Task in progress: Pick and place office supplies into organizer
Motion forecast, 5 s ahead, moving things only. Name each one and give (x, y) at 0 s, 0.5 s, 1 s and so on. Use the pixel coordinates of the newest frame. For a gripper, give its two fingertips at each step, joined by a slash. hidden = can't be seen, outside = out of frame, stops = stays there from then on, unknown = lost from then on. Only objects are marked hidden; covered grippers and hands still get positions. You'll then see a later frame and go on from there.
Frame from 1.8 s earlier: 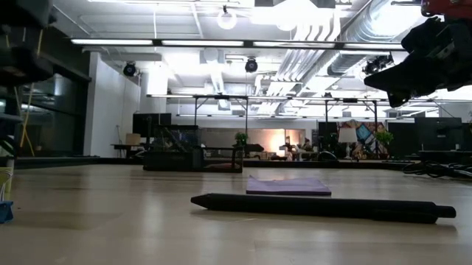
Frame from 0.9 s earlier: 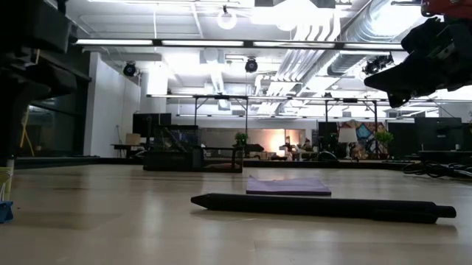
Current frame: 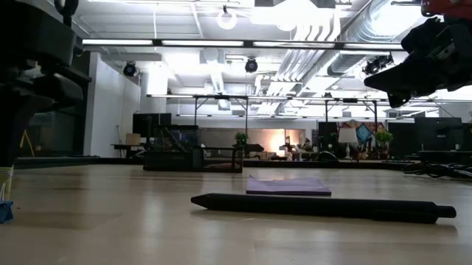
yellow eraser: (2, 180) (1, 181) (1, 183) (2, 180) (52, 159) (103, 137) (144, 131) (170, 128) (176, 128) (176, 135) (177, 156)
robot's left gripper: outside outside outside outside (24, 134)/(24, 134) (105, 125)/(105, 125) (160, 125)/(160, 125) (179, 117)/(179, 117) (180, 120)/(180, 120) (180, 120)/(180, 120) (175, 125)/(175, 124)

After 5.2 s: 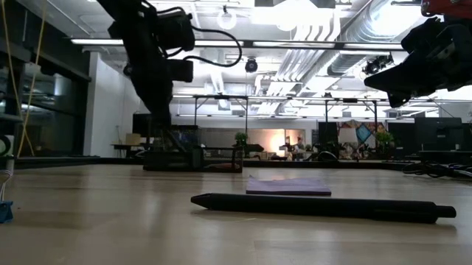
robot's left gripper: (169, 125)/(169, 124) (130, 121)/(124, 119) (23, 101)/outside outside outside outside outside outside outside outside outside

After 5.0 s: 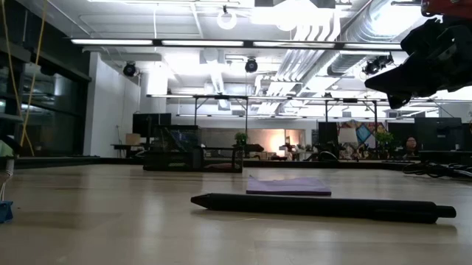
red-handled scissors: hidden hidden hidden hidden hidden hidden (23, 36) (38, 35) (88, 27) (99, 33) (111, 32)
blue binder clip: (3, 203) (3, 203) (3, 203) (3, 203) (15, 205) (31, 207) (43, 209) stops

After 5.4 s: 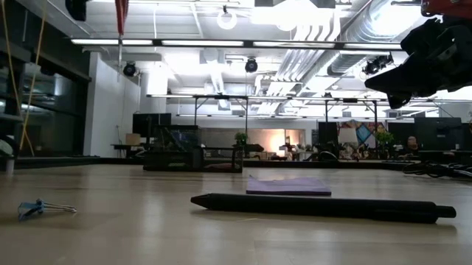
red-handled scissors: (121, 30) (151, 52) (180, 70) (189, 90) (197, 109) (195, 115) (197, 121) (200, 124) stops
robot's left gripper: outside (149, 4)/(149, 4) (181, 29)/(181, 28) (192, 55)/(192, 54) (202, 78)/(202, 76) (201, 82)/(202, 81) (197, 96)/(201, 91) (195, 102)/(200, 96) (187, 89)/(192, 82) (164, 63)/(164, 51) (135, 36)/(120, 11)

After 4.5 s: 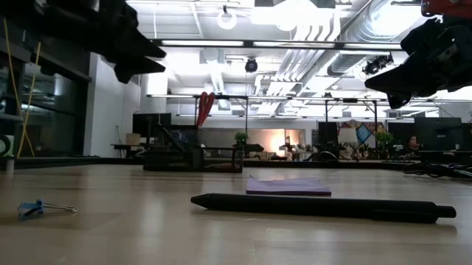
robot's left gripper: (164, 63)/(164, 51) (135, 36)/(120, 11) (97, 38)/(76, 4) (38, 55)/outside (21, 109)/outside outside outside outside outside (34, 177)/outside (94, 121)/(71, 97)

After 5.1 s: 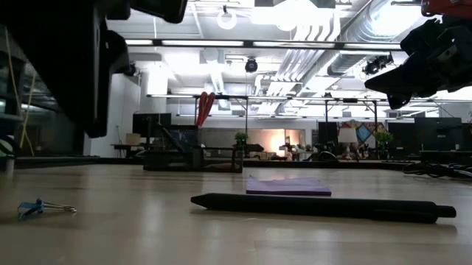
blue binder clip: (43, 209) (43, 209) (43, 209) (43, 209) (43, 209) (43, 209) (45, 209) (47, 208) (49, 208) (111, 172) (151, 125)
robot's left gripper: (97, 120)/(79, 102) (72, 122)/(65, 106) (37, 159)/(19, 153) (56, 155)/(44, 148) (53, 171)/(40, 173) (54, 187)/(37, 194) (51, 194)/(36, 203) (59, 195)/(56, 197) (66, 193)/(64, 195) (108, 162)/(109, 162) (149, 111)/(152, 110)

